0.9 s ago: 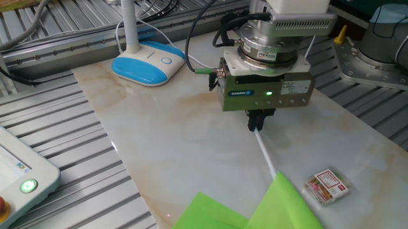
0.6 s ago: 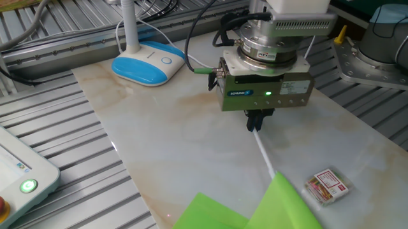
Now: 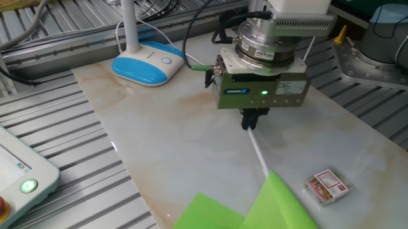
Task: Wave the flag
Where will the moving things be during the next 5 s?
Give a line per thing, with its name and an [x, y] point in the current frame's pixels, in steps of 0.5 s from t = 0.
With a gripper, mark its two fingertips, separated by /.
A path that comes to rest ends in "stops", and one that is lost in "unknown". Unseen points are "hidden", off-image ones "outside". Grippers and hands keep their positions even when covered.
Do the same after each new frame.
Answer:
green flag with white pole: [260, 207] [269, 200] [293, 190] [320, 181] [339, 178] [344, 174] [354, 177] [350, 176] [340, 171] [333, 176] [327, 181]
black two-finger gripper: [245, 130]/[253, 129] [248, 114]/[257, 114] [258, 89]/[266, 88] [273, 63]/[282, 63] [285, 55]/[295, 54] [268, 49]/[278, 48] [284, 52]/[294, 52] [294, 52]/[304, 51] [268, 43]/[277, 42] [290, 48]/[300, 47] [312, 53]/[322, 53]

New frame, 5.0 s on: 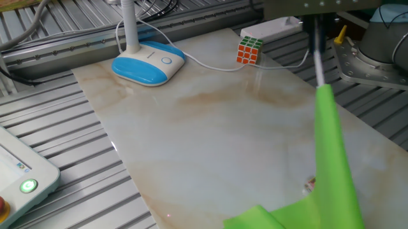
green flag with white pole: [327, 181] [316, 181] [331, 181] [335, 182] [340, 178] [345, 172] [345, 173] [334, 176] [309, 183] [298, 187] [287, 190]
black two-finger gripper: [312, 53]/[322, 53] [299, 55]/[309, 55] [326, 50]/[336, 50] [338, 52]/[349, 53] [311, 48]/[321, 48] [273, 41]/[284, 40] [280, 46]/[290, 45] [300, 50]/[310, 49] [304, 52]/[318, 53] [292, 53]/[313, 55] [280, 54]/[307, 57]

